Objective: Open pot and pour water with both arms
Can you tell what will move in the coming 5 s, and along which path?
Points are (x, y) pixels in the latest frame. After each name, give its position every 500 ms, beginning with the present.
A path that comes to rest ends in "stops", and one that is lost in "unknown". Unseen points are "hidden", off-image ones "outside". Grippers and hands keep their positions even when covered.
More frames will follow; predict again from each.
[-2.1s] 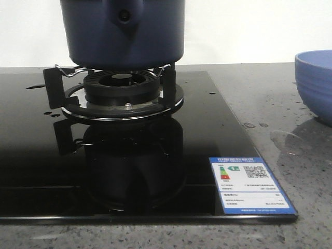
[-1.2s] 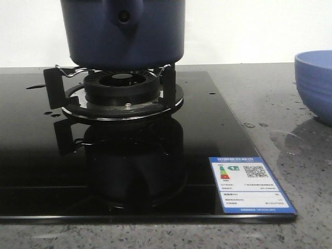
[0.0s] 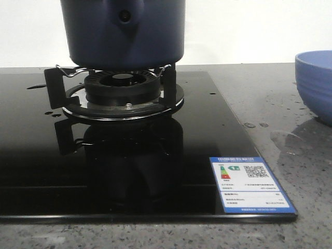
light blue bowl: (316, 84) (316, 84) (316, 84) (315, 84) (310, 66) hidden hidden hidden hidden hidden hidden

